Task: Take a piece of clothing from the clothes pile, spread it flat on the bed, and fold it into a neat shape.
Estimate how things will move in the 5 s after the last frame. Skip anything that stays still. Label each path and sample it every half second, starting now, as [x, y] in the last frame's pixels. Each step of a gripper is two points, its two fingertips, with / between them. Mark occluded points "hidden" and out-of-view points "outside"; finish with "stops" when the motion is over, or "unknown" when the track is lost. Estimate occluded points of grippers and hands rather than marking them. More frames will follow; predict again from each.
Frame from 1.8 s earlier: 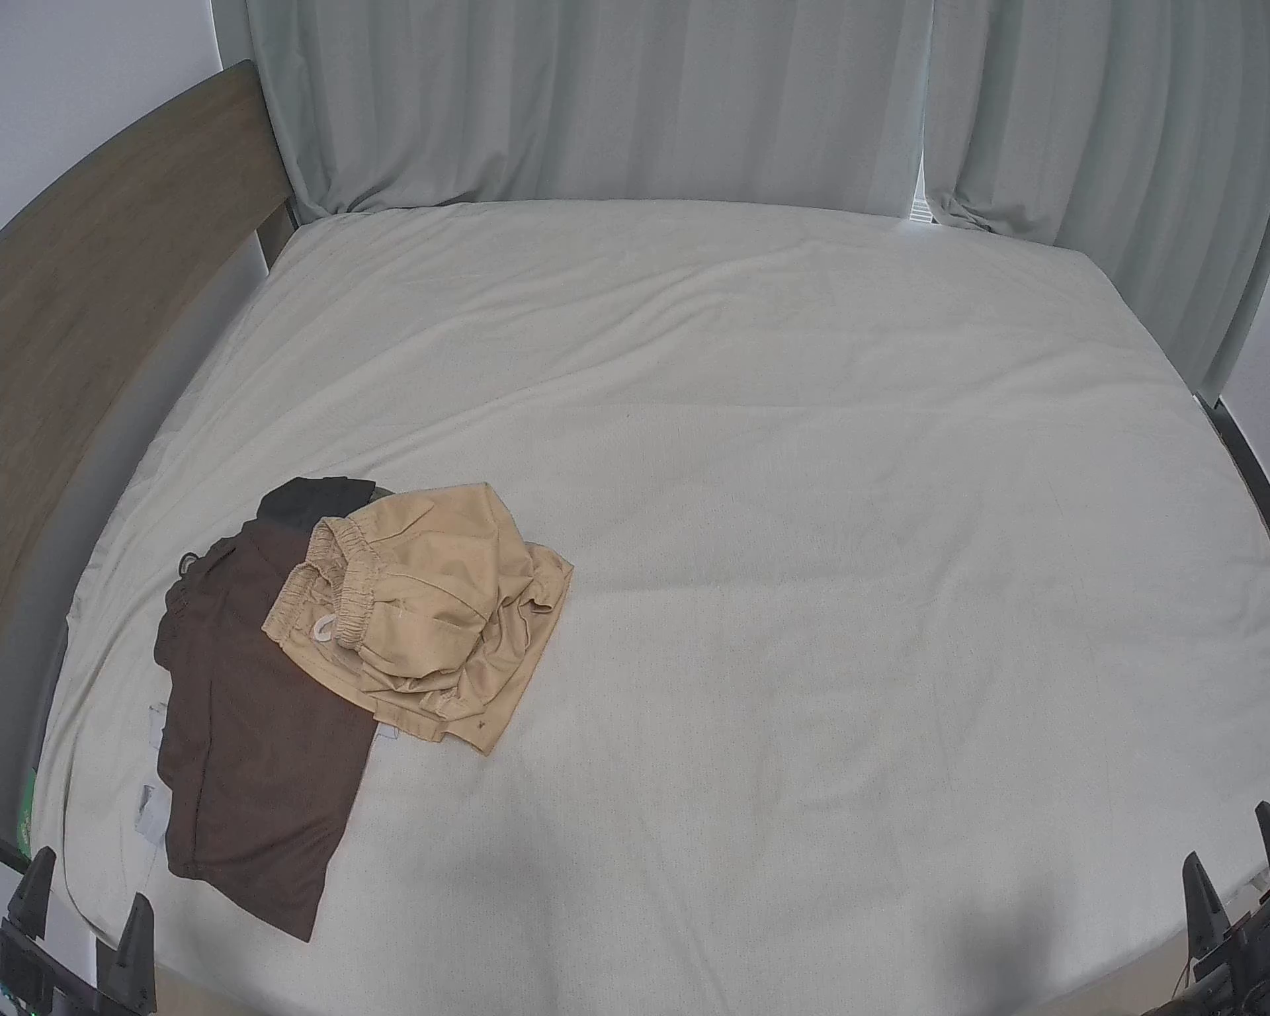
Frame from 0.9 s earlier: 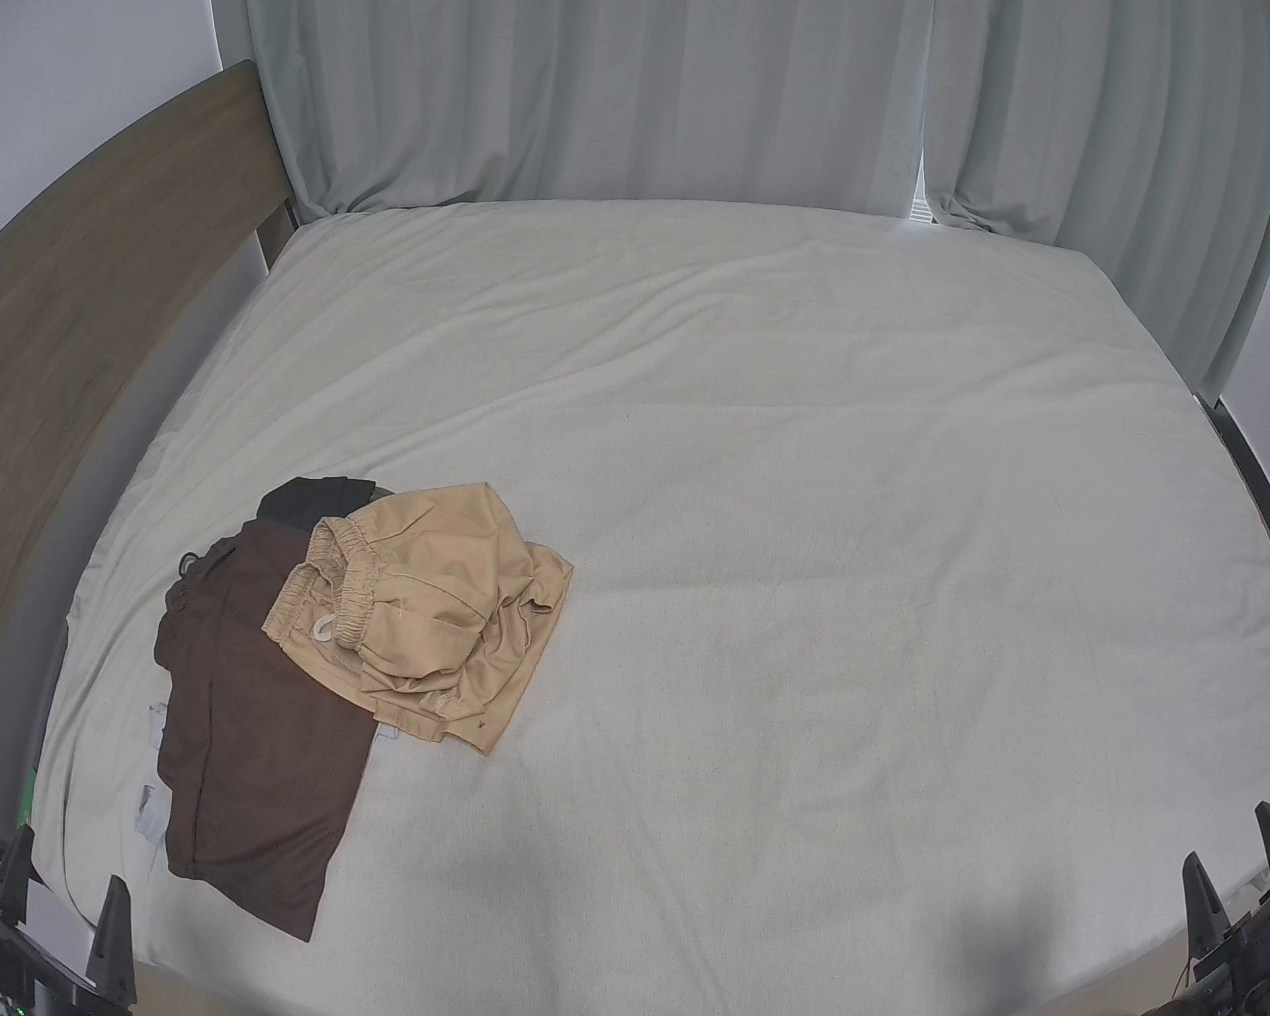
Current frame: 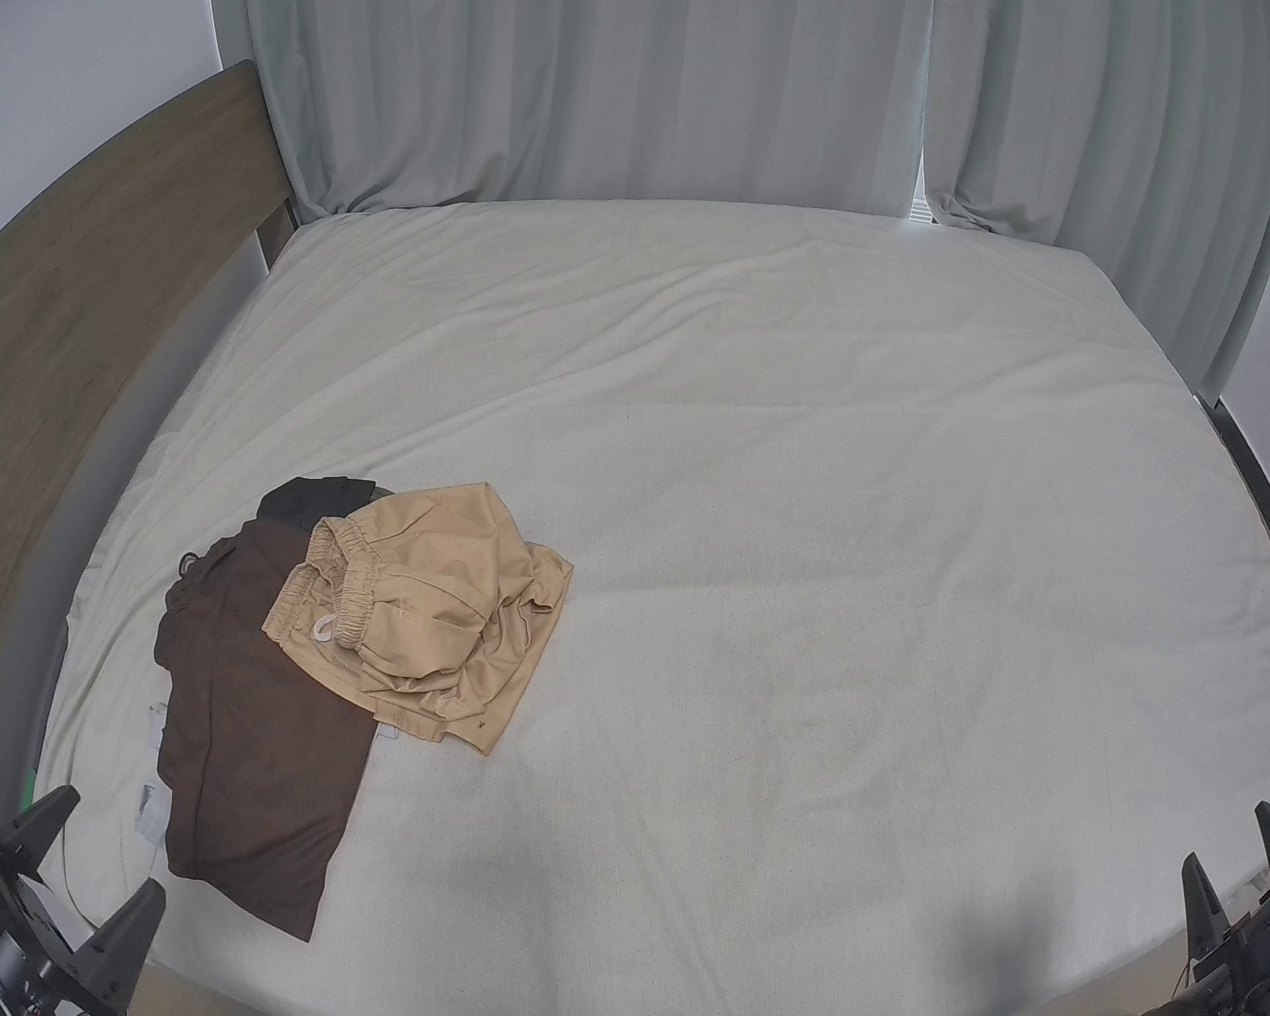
robot's left gripper: [76, 792]/[154, 882] [132, 763]/[193, 849] [187, 694]/[225, 759] [236, 650]/[264, 691] [247, 584]/[275, 600] [277, 576]/[313, 574] [306, 579]/[344, 576] [313, 586]/[351, 578] [328, 588]/[364, 584] [344, 596]/[379, 593] [383, 595]/[417, 601]

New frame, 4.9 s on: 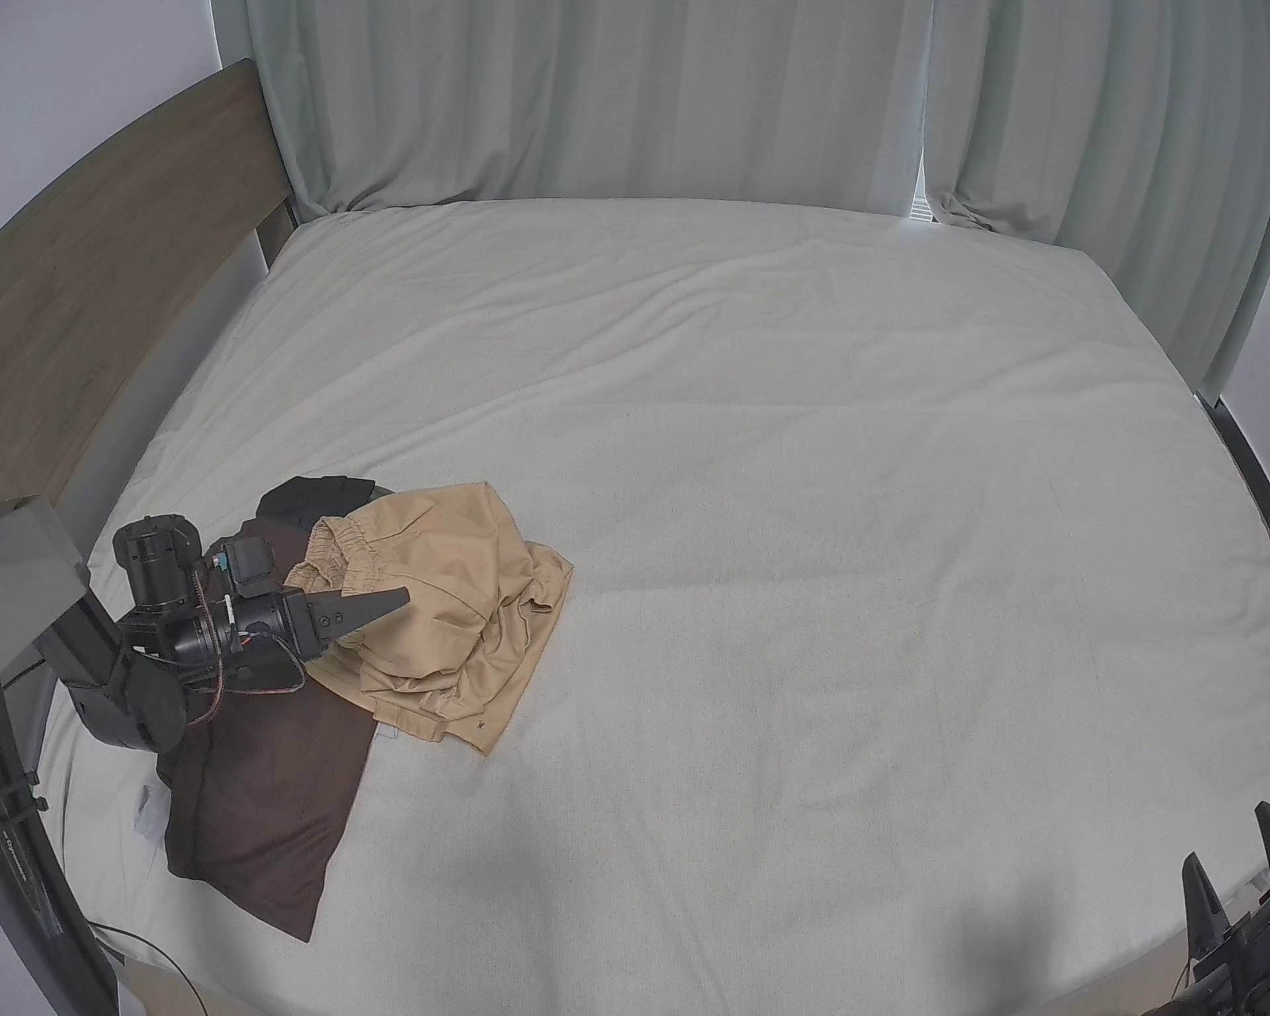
tan drawstring shorts: [421, 611] [422, 612] [424, 613] [426, 614] [431, 616] [436, 618] [444, 618] [469, 620] [521, 642] [573, 664] [674, 697]
robot's left gripper: [372, 594]/[407, 598] [400, 606]/[435, 615] [416, 612]/[418, 612] [408, 604]/[410, 605] [404, 604]/[406, 604] [419, 610]/[421, 610] [429, 594]/[432, 593] [462, 555]/[464, 552] [508, 478]/[511, 472] [628, 499]/[632, 493] [797, 602]/[802, 596]

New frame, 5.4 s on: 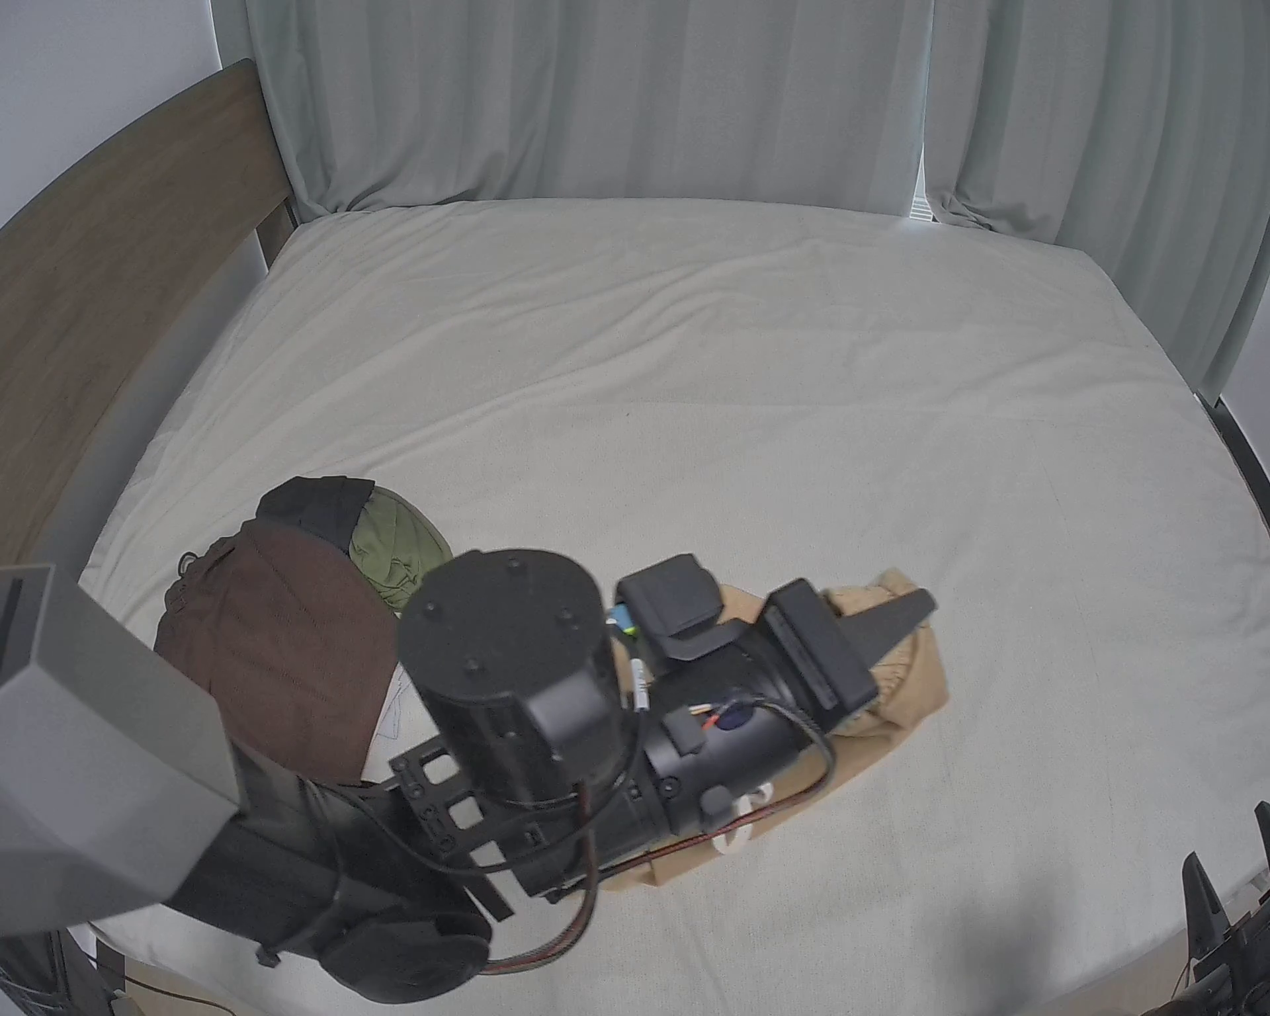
tan drawstring shorts: [764, 724] [917, 750] [972, 685] [843, 719] [787, 728] [749, 730] [710, 732] stops
robot's left gripper: [926, 611]/[932, 605] [1116, 499]/[1121, 490] [1097, 425]/[1101, 415] [766, 599]/[770, 595] [616, 648]/[620, 646] [504, 658]/[508, 656] [464, 634]/[467, 633] stops
robot's right gripper: [1192, 854]/[1260, 805] [1193, 854]/[1260, 805] [1192, 854]/[1260, 805] [1193, 854]/[1260, 805] [1193, 854]/[1260, 805] [1193, 854]/[1260, 805] [1191, 855]/[1260, 804] [1192, 855]/[1260, 804] [1264, 783]/outside [1227, 736]/[1262, 696] [1172, 737]/[1202, 661]

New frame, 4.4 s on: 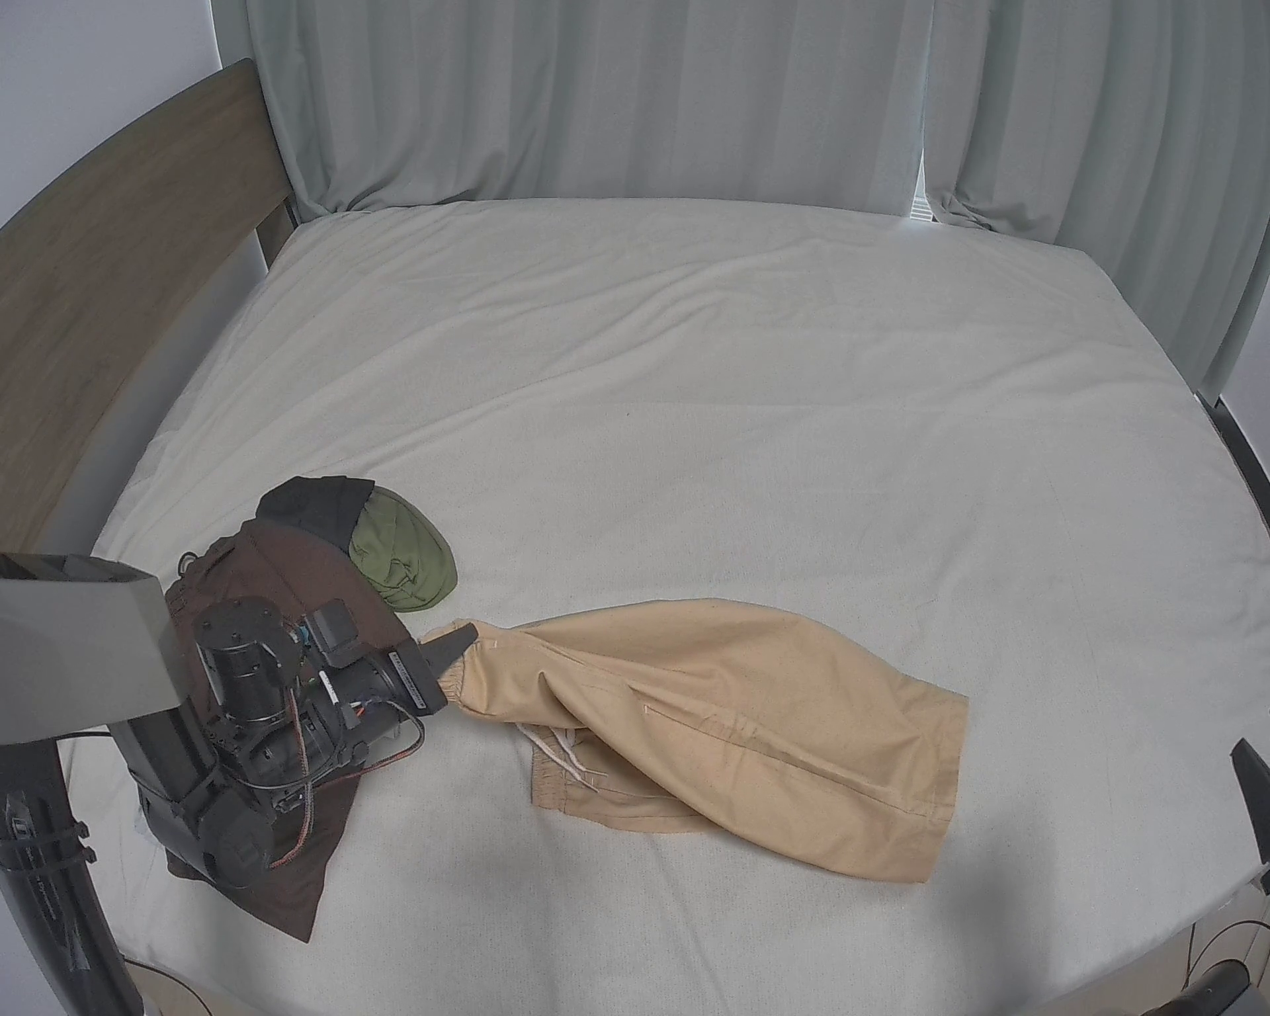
robot's right gripper: [1240, 742]/outside [1175, 745]/[1211, 678] [1138, 722]/[1157, 642] [1071, 654]/[1099, 620] [1002, 674]/[1039, 648] [955, 721]/[996, 701] [936, 759]/[979, 744] [919, 778]/[965, 766] [909, 810]/[957, 802] [898, 813]/[946, 806] [881, 812]/[926, 802]

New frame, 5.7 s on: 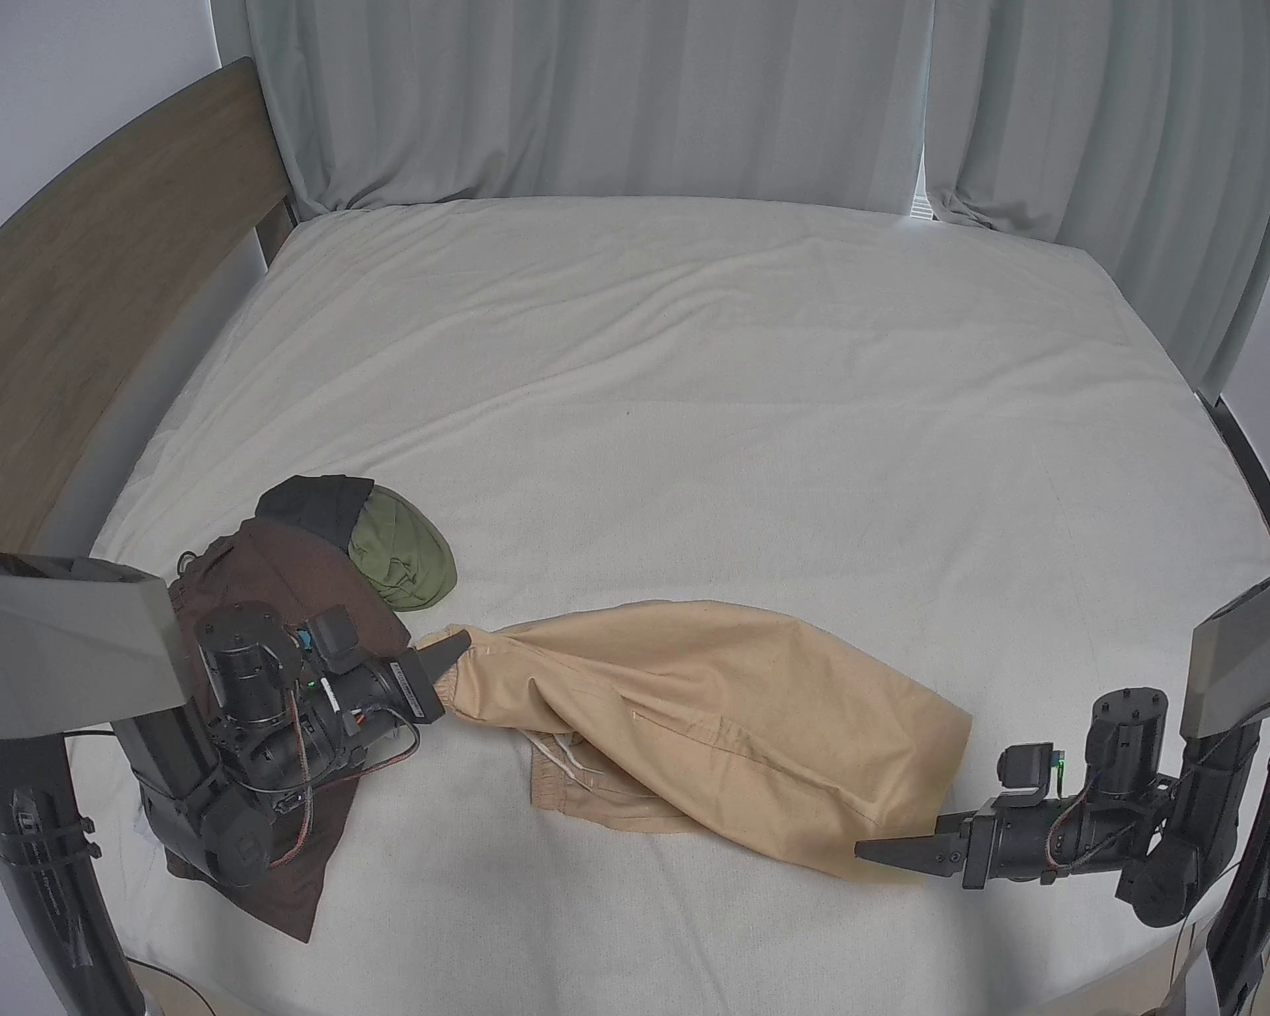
tan drawstring shorts: [710, 732] [710, 732] [708, 722] [710, 725] [709, 728] [708, 727] [708, 720] [693, 698] [677, 678] [668, 668] [665, 664]
robot's left gripper: [463, 641]/[467, 641] [463, 641]/[467, 641] [464, 642]/[468, 642] [464, 644]/[469, 643] [463, 643]/[467, 643] [462, 642]/[467, 641] [464, 634]/[468, 634] [459, 577]/[463, 576] [447, 531]/[451, 531] [439, 503]/[443, 503] [438, 506]/[441, 506]
robot's right gripper: [858, 847]/[893, 826] [864, 846]/[877, 838] [932, 729]/[934, 729] [912, 736]/[919, 735] [857, 796]/[887, 786] [861, 803]/[873, 798] [871, 793]/[873, 793] [894, 724]/[895, 723] [921, 665]/[922, 664] [933, 640]/[933, 639] [938, 622]/[938, 620]

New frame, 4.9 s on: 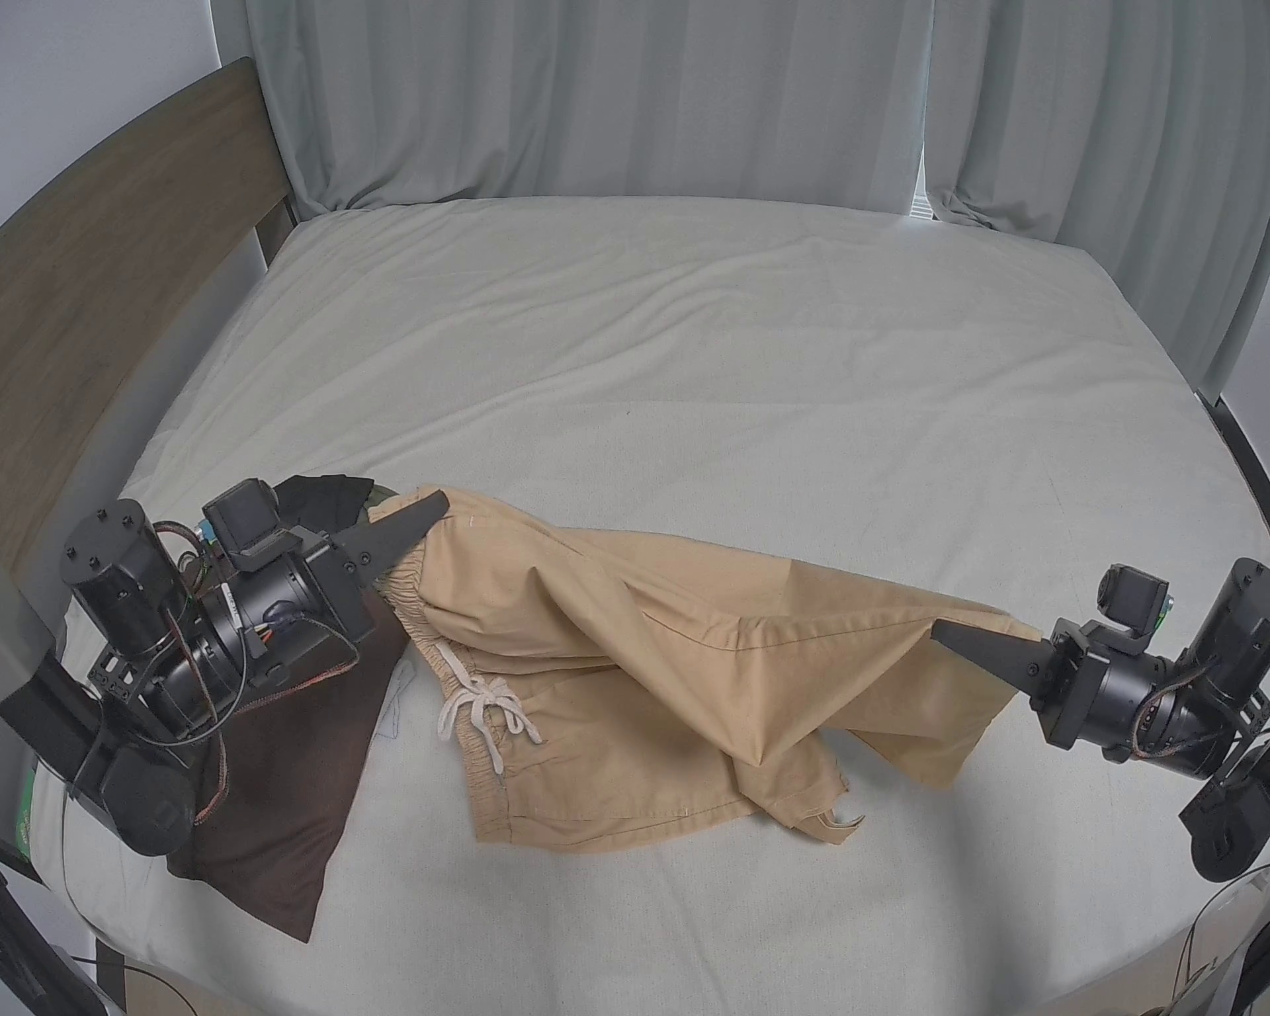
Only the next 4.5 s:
tan drawstring shorts: [667, 665] [660, 658] [655, 645] [655, 634] [655, 627] [652, 622] [650, 617] [647, 611] [644, 605] [643, 601]
robot's left gripper: [439, 504]/[442, 504] [424, 497]/[427, 498] [399, 476]/[402, 477] [384, 466]/[387, 466] [368, 471]/[371, 471] [358, 474]/[361, 474] [355, 473]/[358, 473] [356, 474]/[360, 474] [370, 464]/[374, 463] [386, 454]/[389, 453]
robot's right gripper: [937, 626]/[938, 625] [941, 606]/[941, 605] [962, 569]/[963, 568] [976, 548]/[976, 547] [990, 528]/[990, 528] [1004, 511]/[1005, 511] [1002, 515]/[1003, 514] [986, 464]/[987, 465] [954, 439]/[955, 440] [928, 415]/[929, 416]

